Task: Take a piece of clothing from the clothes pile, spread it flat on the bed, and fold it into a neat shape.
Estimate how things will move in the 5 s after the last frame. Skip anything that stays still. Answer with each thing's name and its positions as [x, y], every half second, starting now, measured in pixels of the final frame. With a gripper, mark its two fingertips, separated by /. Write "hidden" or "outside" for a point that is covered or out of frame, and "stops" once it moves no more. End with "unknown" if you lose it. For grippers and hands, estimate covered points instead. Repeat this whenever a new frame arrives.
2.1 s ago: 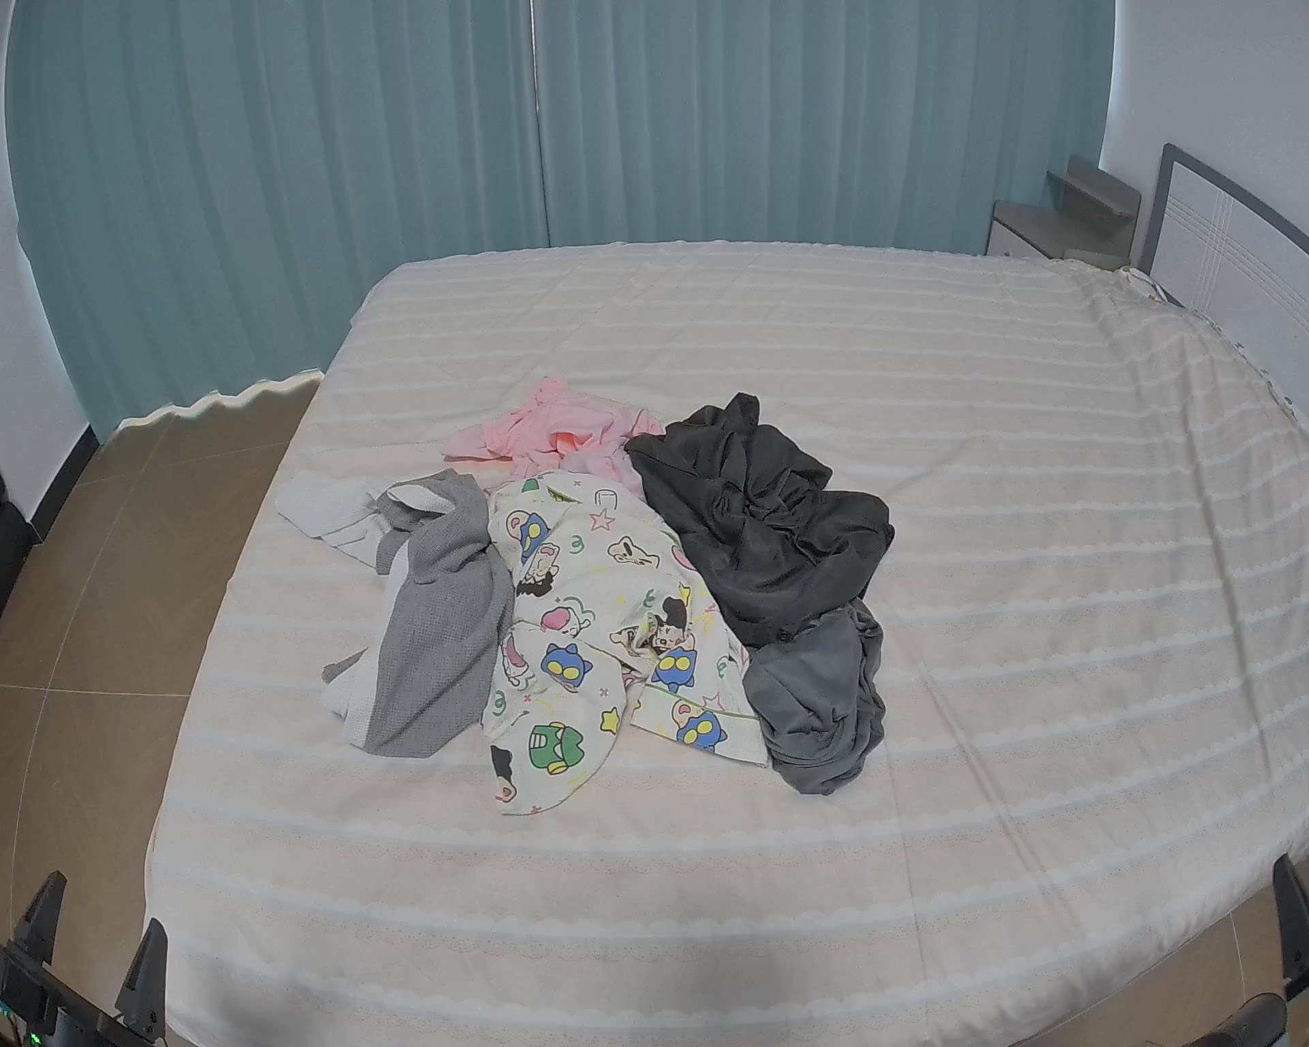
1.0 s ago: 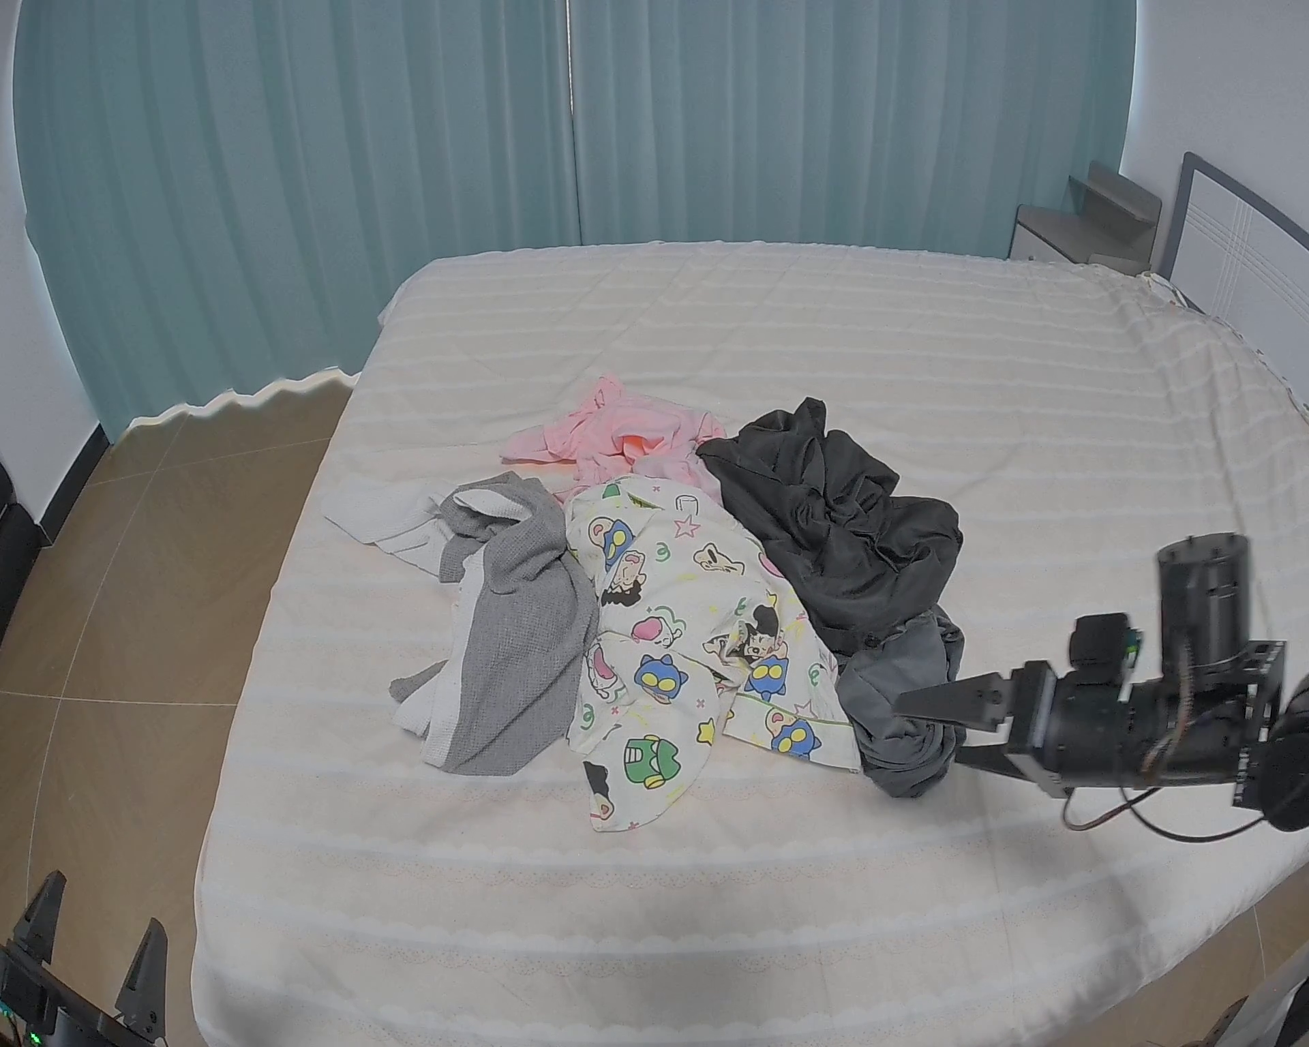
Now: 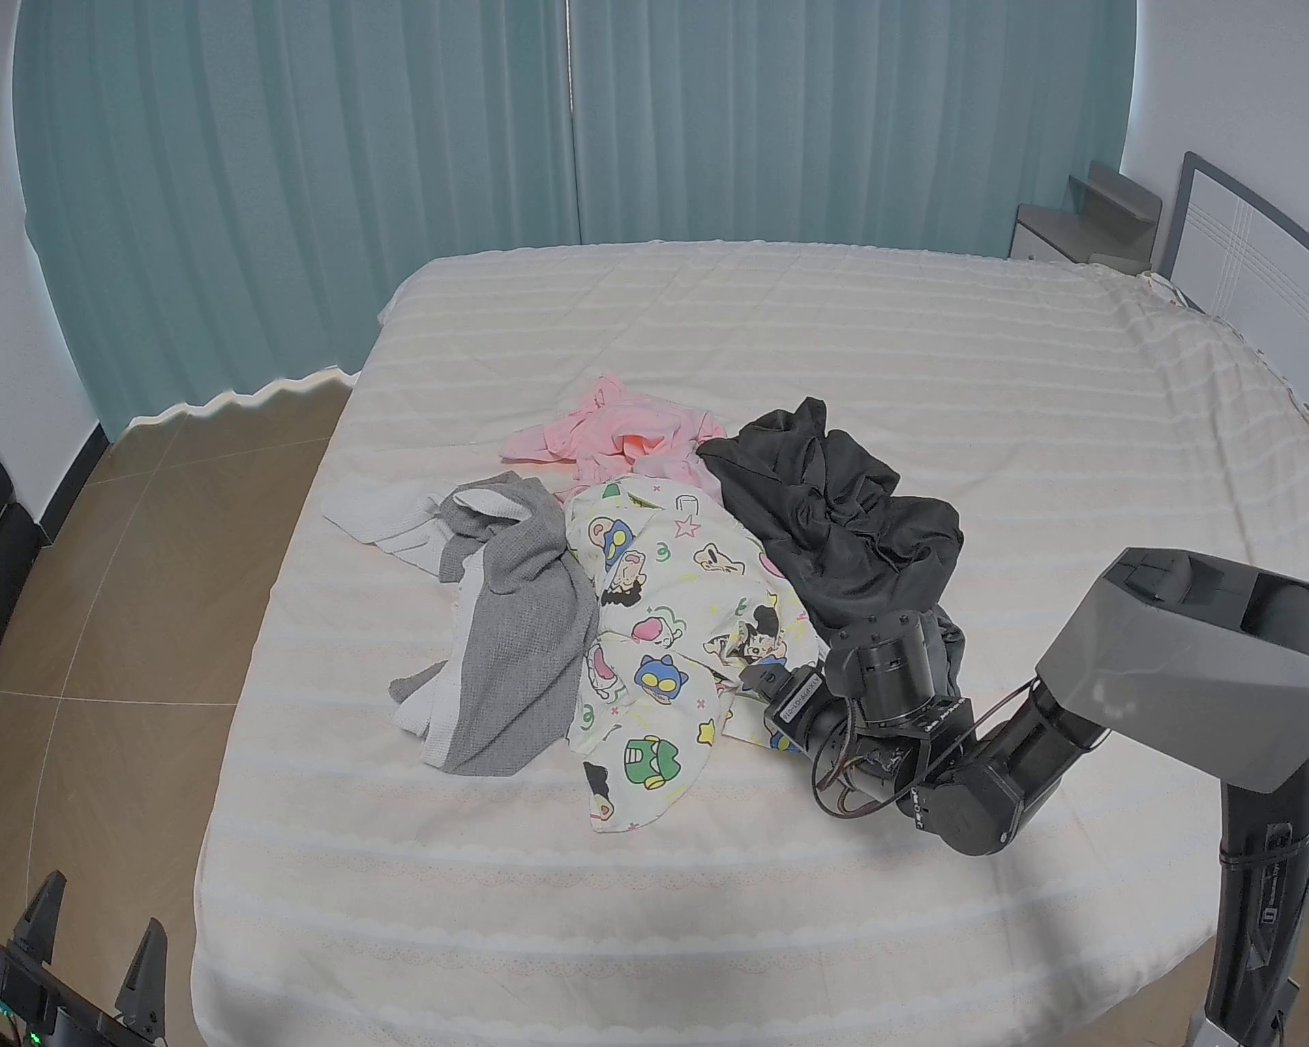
white cartoon-print pajama shirt: [685, 642] [685, 636] [685, 629] [741, 605] [811, 576] [801, 541] [725, 528] [688, 512] [709, 493] [730, 474] [751, 459]
robot's left gripper: [60, 881]/[150, 927] [60, 881]/[150, 927] [60, 881]/[150, 927] [62, 880]/[155, 931] [0, 768]/[83, 905] [243, 712]/[313, 875] [449, 600]/[580, 715] [464, 442]/[644, 469] [412, 395]/[578, 411] [438, 474]/[594, 505] [449, 558]/[591, 600]
robot's right gripper: [747, 664]/[812, 728] [775, 694]/[780, 698] [795, 665]/[799, 668] [865, 514]/[869, 518] [952, 275]/[954, 282] [862, 108]/[865, 117] [696, 49]/[702, 57] [647, 99]/[654, 106] [671, 82]/[678, 91] [694, 36]/[701, 45] outside

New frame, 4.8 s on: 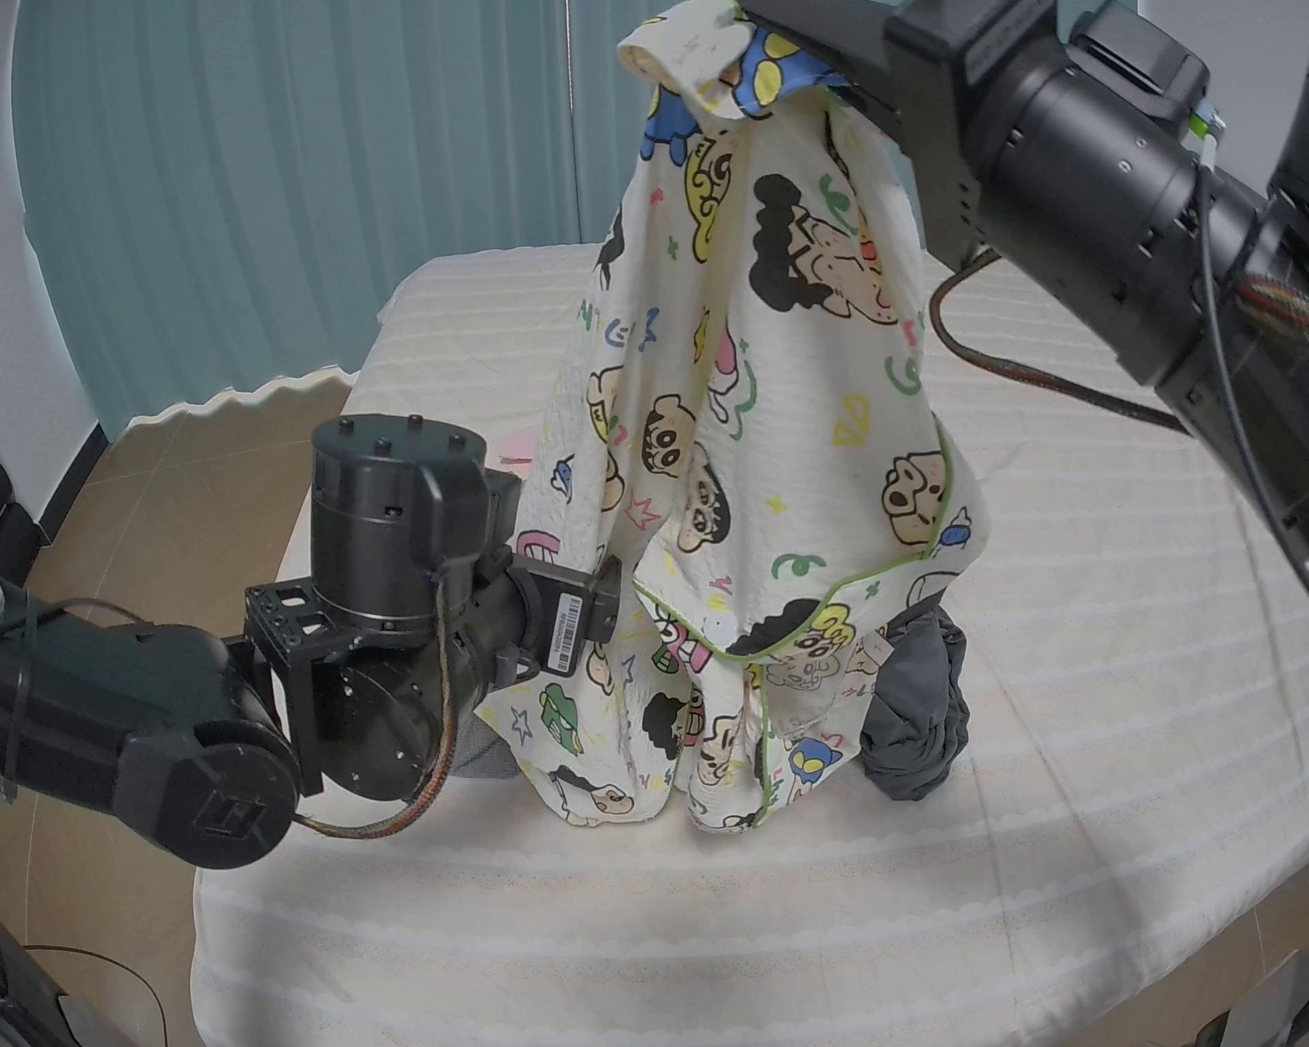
white cartoon-print pajama shirt: [742, 462] [763, 454] [773, 460] [781, 481] [790, 483] [794, 485] [796, 486] [800, 488] [804, 500] [808, 518] [785, 521]
robot's left gripper: [450, 521]/[597, 559] [444, 599]/[581, 648] [446, 633]/[579, 686] [394, 638]/[530, 691] [402, 642]/[539, 699] [487, 651]/[626, 705] [444, 616]/[583, 656] [437, 613]/[571, 650] [514, 613]/[640, 651] [557, 611]/[562, 612] [440, 507]/[446, 507]
robot's right gripper: outside outside outside [856, 19]/[860, 29] [864, 23]/[868, 32] [864, 23]/[868, 32] [864, 22]/[868, 32] [873, 24]/[876, 33] [874, 25]/[878, 34] [905, 38]/[909, 47] [1033, 177]/[1036, 183]

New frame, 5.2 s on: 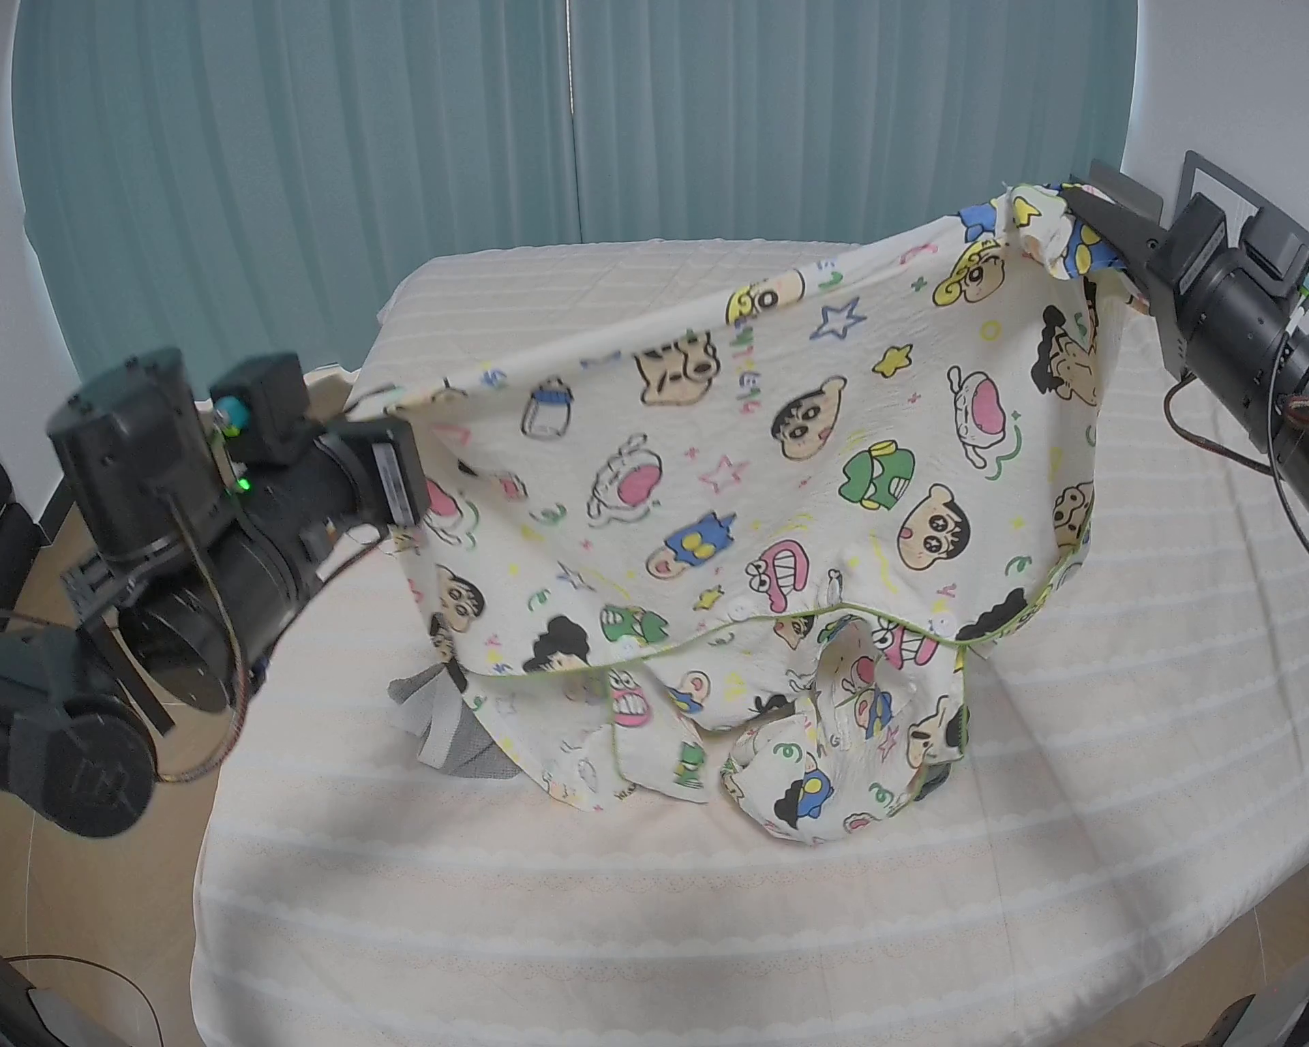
white cartoon-print pajama shirt: [769, 517] [706, 379] [695, 427] [683, 473] [684, 467] [685, 461] [690, 469] [697, 480] [702, 490] [706, 499] [710, 508]
robot's left gripper: [375, 385]/[381, 384] [250, 89]/[256, 86] [209, 133]/[215, 130] [209, 179]/[215, 176] [183, 181]/[189, 178] [187, 179]/[192, 175] [202, 181]/[208, 178] [208, 192]/[213, 189] [211, 201]/[216, 198] [220, 217]/[226, 214] [222, 217]/[227, 215]
robot's right gripper: [1075, 180]/[1078, 186] [1154, 29]/[1155, 35] [1157, 161]/[1157, 167] [1161, 190]/[1161, 195] [1210, 166]/[1209, 171] [1203, 191]/[1202, 196] [1206, 198]/[1205, 203] [1208, 195]/[1207, 200] [1188, 182]/[1188, 187] [1174, 157]/[1174, 163] [1167, 158]/[1167, 164]

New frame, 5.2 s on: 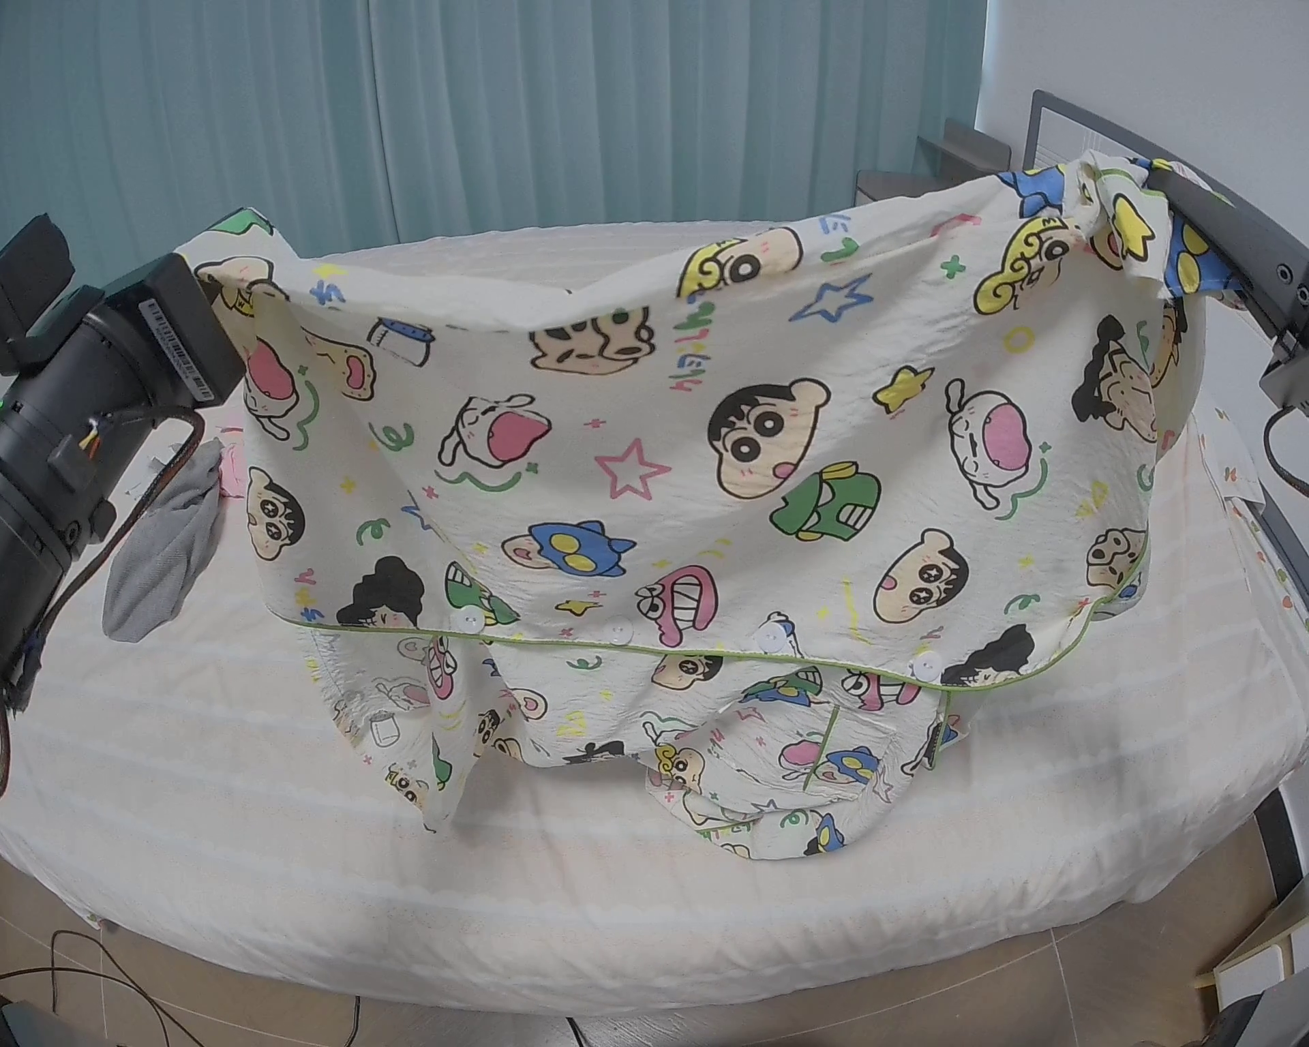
white cartoon-print pajama shirt: [712, 511] [709, 486] [706, 475] [699, 518] [692, 561] [699, 586] [714, 598] [728, 625] [732, 671] [726, 716] [724, 735]
robot's left gripper: [221, 217]/[226, 214] [222, 236]/[228, 234] [190, 222]/[196, 219] [119, 189]/[124, 185] [169, 374]/[174, 373] [230, 403]/[236, 402] [268, 409]/[274, 409] [319, 395]/[326, 395] [389, 422]/[395, 422] [440, 489]/[446, 489] [462, 500]/[467, 500]
robot's right gripper: [1166, 159]/[1166, 164] [1166, 165]/[1166, 171] [1191, 132]/[1191, 138] [1219, 78]/[1218, 84] [1160, 236]/[1160, 240] [1133, 310]/[1135, 313] [1114, 319]/[1116, 322] [1114, 324]/[1117, 327] [1067, 323]/[1070, 326] [1009, 390]/[1013, 392] [957, 420]/[960, 422]

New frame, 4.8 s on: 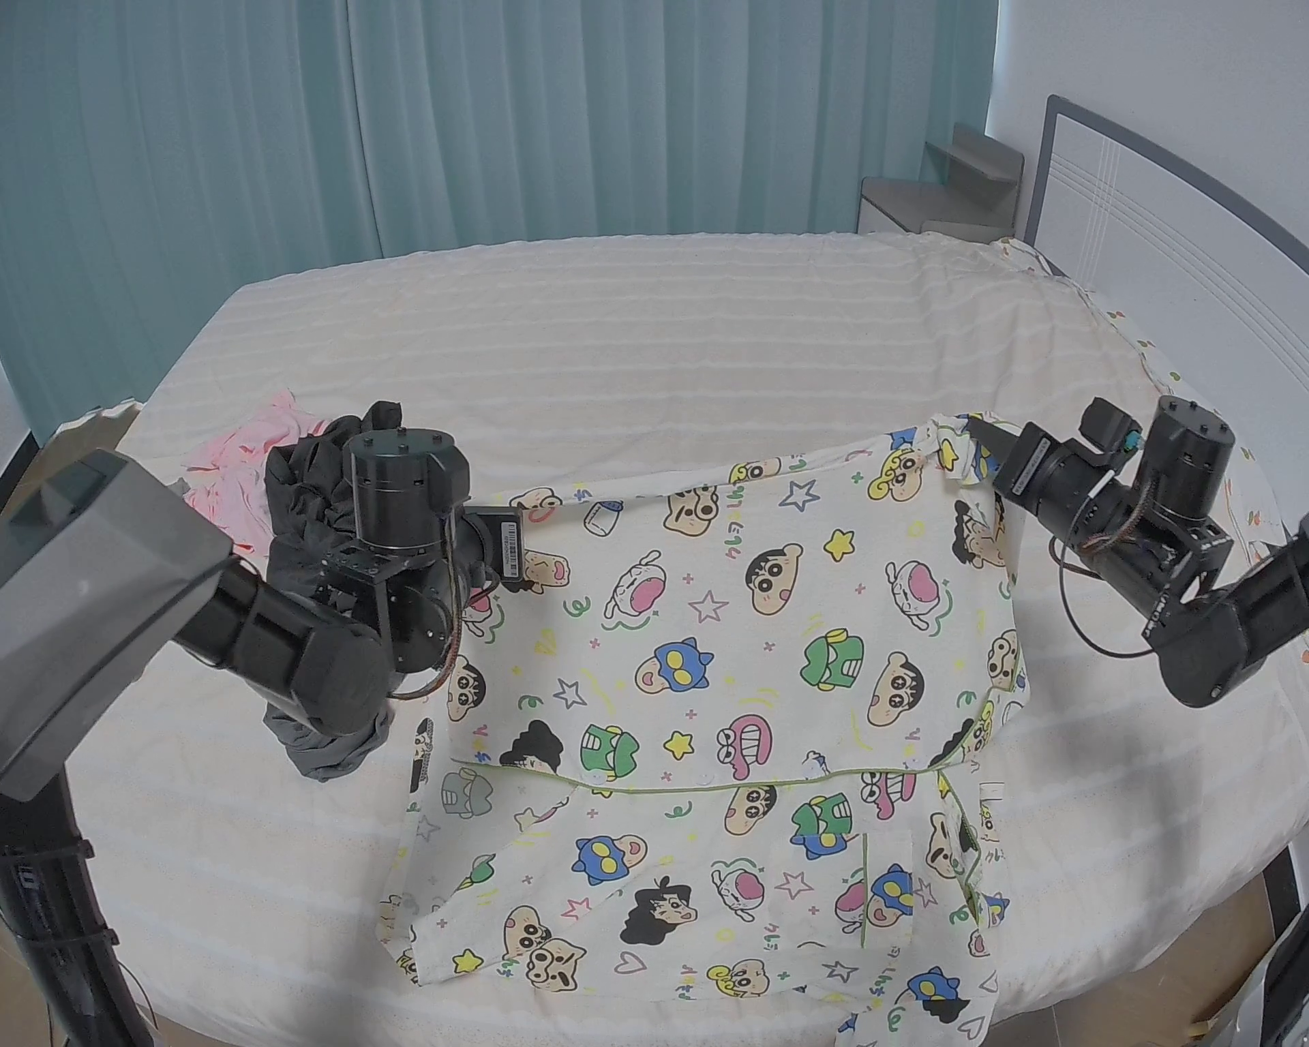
white cartoon-print pajama shirt: [726, 728] [722, 744] [722, 757] stops
robot's left gripper: [460, 499]/[465, 499] [469, 521]/[474, 521] [397, 519]/[485, 505] [355, 512]/[442, 494] [324, 538]/[414, 518] [297, 565]/[391, 543] [290, 585]/[384, 556] [300, 638]/[373, 580] [295, 729]/[334, 658] [288, 733]/[321, 663] [291, 739]/[325, 670]
robot's right gripper: [976, 413]/[979, 415] [928, 468]/[931, 470] [921, 418]/[969, 467] [958, 419]/[987, 490] [974, 368]/[978, 456] [989, 336]/[978, 430] [998, 414]/[1013, 511] [1026, 627]/[1058, 689] [999, 847]/[1027, 852] [984, 847]/[1011, 850] [979, 849]/[996, 852]

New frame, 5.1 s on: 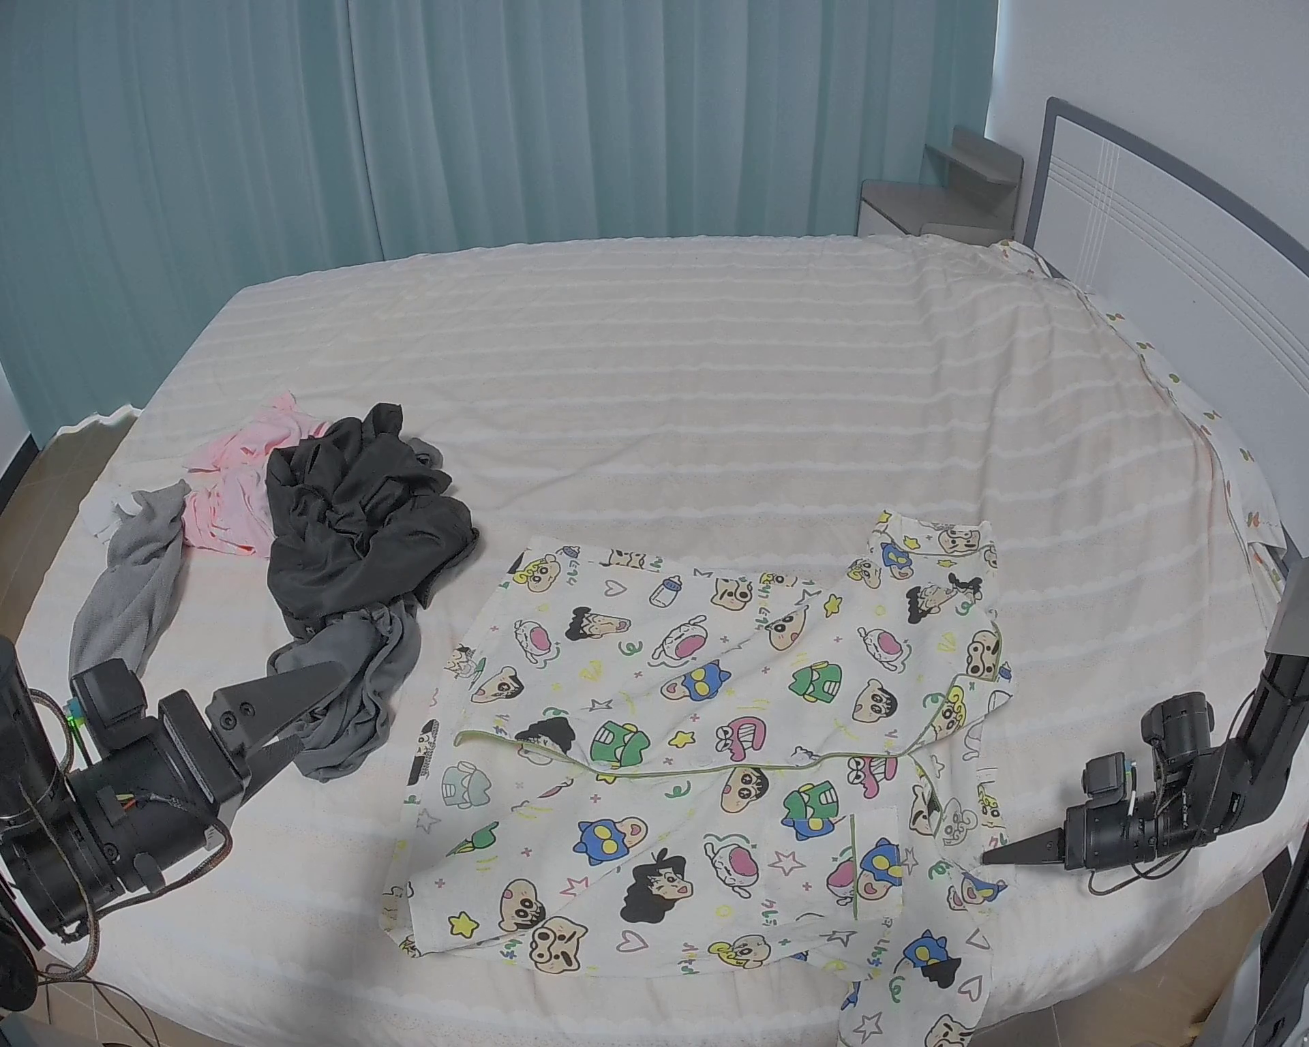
white cartoon-print pajama shirt: [722, 763] [729, 764] [736, 765] [746, 765] stops
robot's right gripper: [985, 850]/[991, 852] [1031, 842]/[1032, 843] [1082, 827]/[1084, 827] [1109, 812]/[1111, 812] [1090, 798]/[1133, 807] [1092, 722]/[1119, 759] [1061, 721]/[1080, 766] [1050, 700]/[1059, 739] [1067, 714]/[1067, 717] [1065, 692]/[1078, 737] [1040, 710]/[1060, 759]

